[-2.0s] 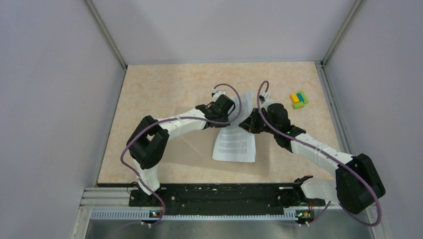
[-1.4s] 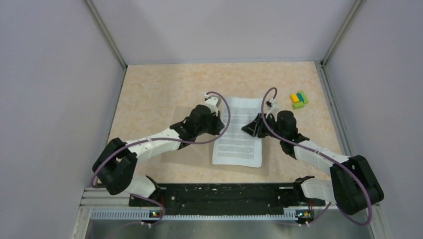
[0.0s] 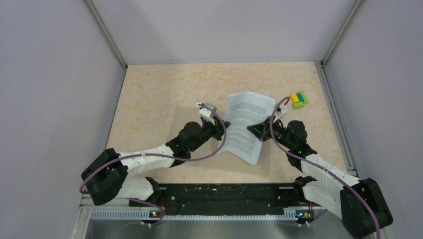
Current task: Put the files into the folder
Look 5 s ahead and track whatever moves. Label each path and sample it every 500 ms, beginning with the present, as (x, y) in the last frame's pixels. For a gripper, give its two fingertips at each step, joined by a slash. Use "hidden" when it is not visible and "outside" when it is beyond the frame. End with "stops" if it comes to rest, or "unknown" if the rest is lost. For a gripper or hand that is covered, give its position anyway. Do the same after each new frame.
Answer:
printed white paper sheets: (246, 127) (243, 139) (243, 140) (242, 140) (241, 139) (239, 137) (238, 135) (239, 132) (238, 133) (237, 136) (236, 137)
beige folder with metal clip: (219, 139) (219, 139) (218, 138) (216, 138) (214, 136) (211, 135) stops
robot's left gripper: (230, 122)/(230, 122) (235, 127)/(236, 127) (216, 128)/(229, 127) (209, 131)/(209, 131) (206, 125)/(206, 125) (199, 122)/(199, 122) stops
robot's right gripper: (248, 127)/(248, 127) (251, 138)/(251, 138) (251, 136)/(251, 136) (252, 138)/(252, 138) (250, 137)/(250, 137) (248, 136)/(248, 136) (245, 134)/(245, 134) (248, 129)/(248, 129) (246, 131)/(246, 131) (246, 133)/(246, 133) (243, 135)/(243, 135)

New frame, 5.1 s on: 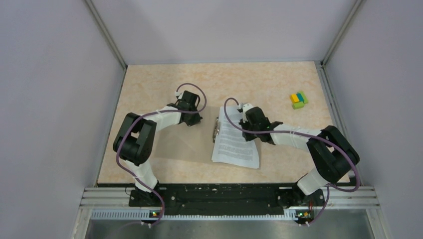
printed white paper sheets: (236, 137) (236, 137) (237, 137) (237, 137) (238, 138) (238, 138) (238, 138) (238, 136) (239, 129) stops
robot's left gripper: (199, 122)/(199, 122) (199, 122)/(199, 122) (199, 122)/(199, 122) (199, 123)/(199, 123) (198, 125)/(198, 125) (189, 118)/(196, 116) (184, 124)/(191, 121) (185, 125)/(191, 123) (188, 129)/(194, 126) (187, 146)/(187, 146) (185, 143)/(185, 143)
robot's right gripper: (243, 135)/(243, 135) (242, 136)/(244, 135) (239, 139)/(252, 134) (243, 136)/(261, 132) (242, 129)/(260, 128) (215, 129)/(223, 128) (217, 129)/(222, 128) (217, 127)/(220, 127) (217, 125)/(218, 125) (218, 125)/(218, 125) (220, 130)/(222, 130)

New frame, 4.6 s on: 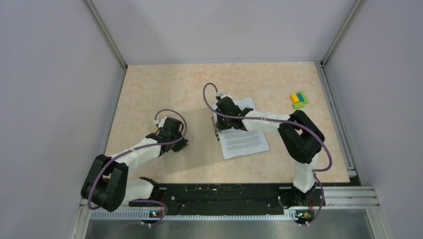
robot's right gripper: (218, 126)/(219, 126) (221, 131)/(224, 131) (224, 130)/(229, 129) (215, 123)/(218, 122) (217, 131)/(218, 130) (217, 132)/(218, 132) (217, 132)/(218, 132) (217, 133)/(218, 132) (220, 134)/(220, 134) (221, 138)/(221, 138) (221, 140)/(221, 140)

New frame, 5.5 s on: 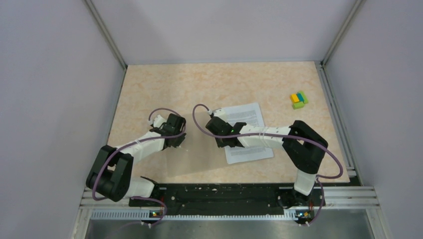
beige folder with metal clip: (215, 137) (215, 137) (215, 137) (215, 137) (215, 137) (215, 137) (215, 137) (216, 136) (221, 135) (221, 131) (223, 129)
robot's left gripper: (181, 139)/(181, 139) (182, 139)/(182, 139) (182, 139)/(182, 139) (181, 139)/(181, 139) (181, 137)/(182, 137) (172, 125)/(184, 117) (162, 138)/(174, 129) (162, 142)/(174, 132) (160, 142)/(172, 132) (166, 142)/(178, 131) (176, 131)/(185, 121)
robot's right gripper: (222, 141)/(222, 141) (223, 142)/(223, 142) (221, 142)/(221, 142) (220, 141)/(220, 141) (220, 137)/(223, 136) (219, 135)/(226, 133) (219, 136)/(223, 134) (221, 133)/(222, 133) (226, 131)/(226, 131) (227, 124)/(228, 124) (228, 124)/(229, 124)

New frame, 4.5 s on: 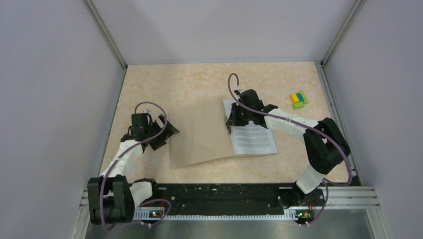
printed white paper sheets: (249, 127) (250, 127) (242, 132) (237, 133) (237, 133) (237, 133) hidden hidden hidden hidden hidden
beige folder with metal clip: (221, 131) (223, 129) (221, 129) (228, 130) (232, 128) (234, 128) (235, 132) stops
robot's left gripper: (166, 142)/(178, 131) (176, 131)/(185, 121) (187, 118)/(196, 110) (202, 114)/(213, 108) (224, 110)/(235, 106) (241, 115)/(251, 111) (235, 125)/(247, 122) (203, 121)/(221, 119) (180, 116)/(200, 114) stops
robot's right gripper: (227, 124)/(228, 124) (228, 123)/(229, 123) (214, 132)/(214, 132) (210, 125)/(214, 126) (245, 108)/(254, 111) (261, 112)/(273, 115) (256, 120)/(269, 122) (247, 120)/(265, 122) (244, 114)/(262, 116) stops

